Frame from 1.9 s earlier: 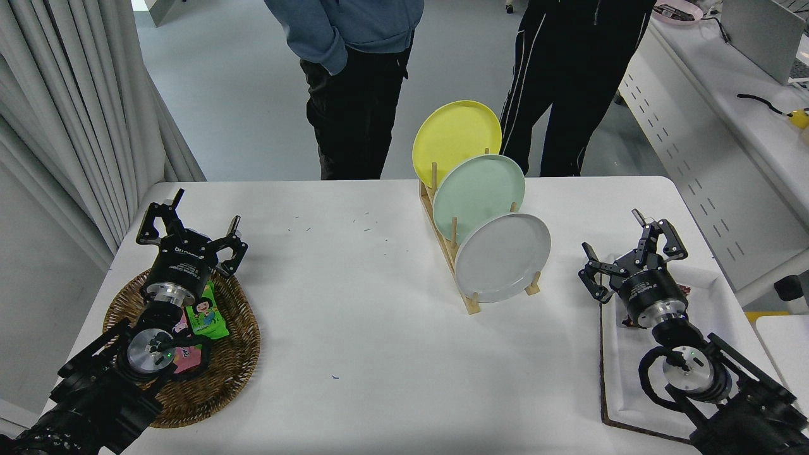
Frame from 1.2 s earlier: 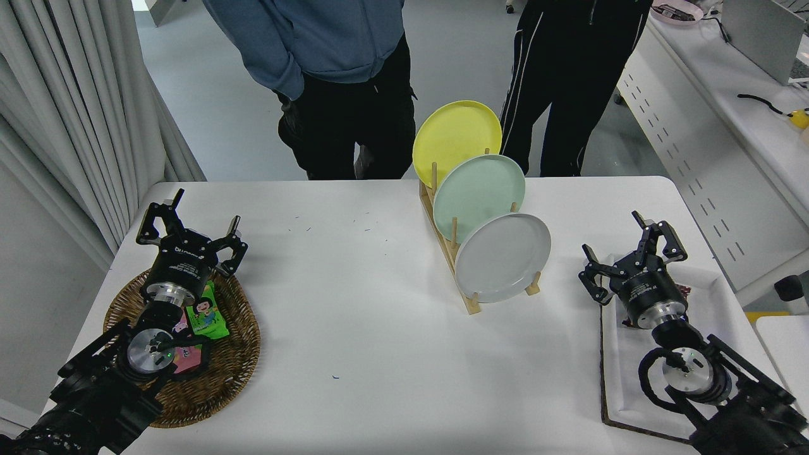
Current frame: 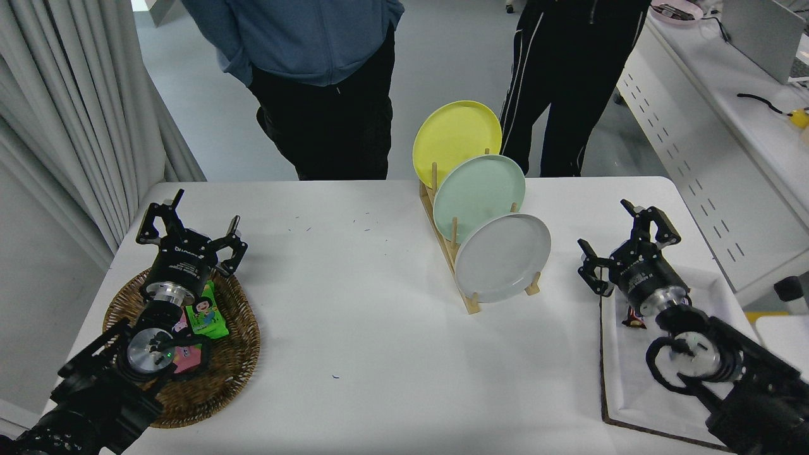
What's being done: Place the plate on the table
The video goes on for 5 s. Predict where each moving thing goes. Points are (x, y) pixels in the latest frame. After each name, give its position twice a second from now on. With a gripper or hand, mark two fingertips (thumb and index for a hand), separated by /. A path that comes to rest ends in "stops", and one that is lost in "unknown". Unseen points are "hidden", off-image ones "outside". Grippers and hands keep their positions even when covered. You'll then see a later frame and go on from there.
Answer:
robot's right gripper: (633, 202)/(591, 236) (618, 192)/(599, 238) (606, 189)/(601, 237) (563, 185)/(564, 235) (546, 176)/(542, 224) (521, 186)/(516, 220) (509, 196)/(507, 227) (515, 198)/(512, 220) (522, 194)/(519, 212) (524, 198)/(522, 208) (524, 205)/(523, 207)

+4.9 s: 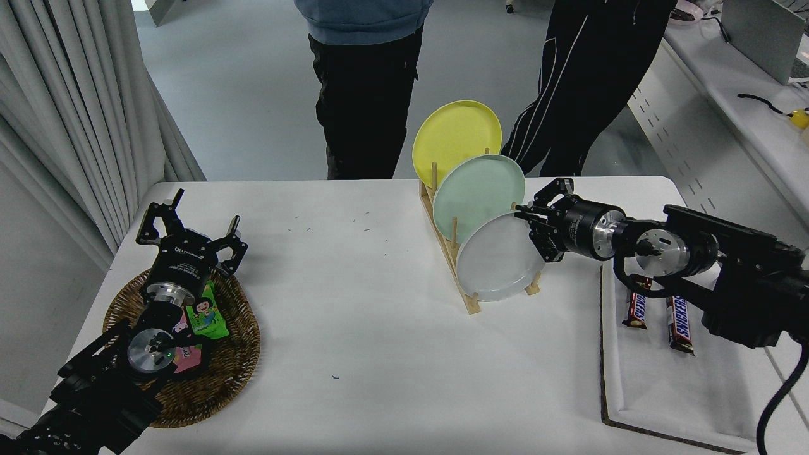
grey plate: (502, 255) (505, 246) (505, 234) (495, 239) (478, 294) (453, 354) (443, 374) (447, 377) (450, 377) stops
robot's right gripper: (524, 204)/(523, 207) (523, 205)/(523, 205) (533, 180)/(533, 180) (531, 184)/(531, 184) (516, 245)/(516, 245) (495, 323)/(495, 323) (486, 344)/(486, 344) (498, 350)/(498, 350) (495, 350)/(495, 350) (501, 345)/(494, 351) (522, 325)/(489, 350)

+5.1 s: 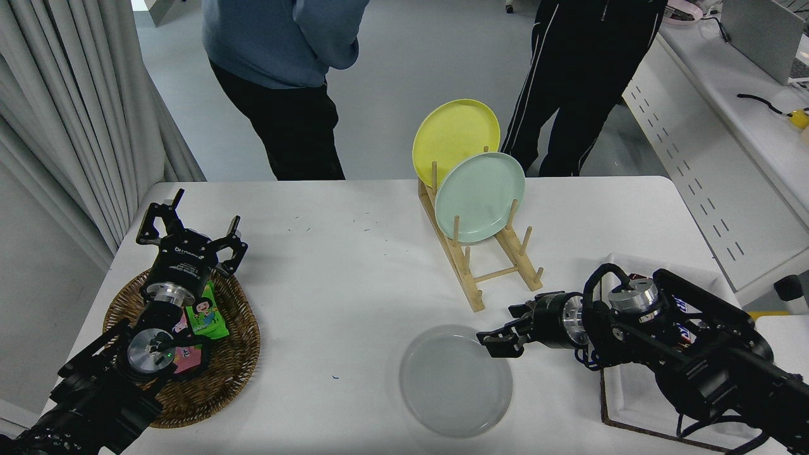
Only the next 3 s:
left hand of person in blue: outside (403, 109)/(391, 123) (364, 122)/(357, 134) (350, 103)/(343, 114) (319, 113)/(313, 122) (294, 109)/(291, 118) (286, 80)/(286, 90)
right hand of person in blue: outside outside outside (426, 29)/(430, 39) (414, 46)/(418, 56) (403, 57)/(406, 66) outside
left hand of person in black: outside outside outside outside (536, 90)/(537, 99) (526, 82)/(526, 91) (499, 70)/(498, 80)
right hand of person in black: outside outside outside outside (629, 58)/(631, 72) (615, 57)/(617, 67) (604, 52)/(605, 59)
robot's right gripper: (519, 318)/(485, 344) (456, 284)/(428, 326) (433, 231)/(414, 288) (492, 145)/(461, 197) (574, 135)/(529, 175) (624, 183)/(575, 210) (625, 203)/(576, 226)

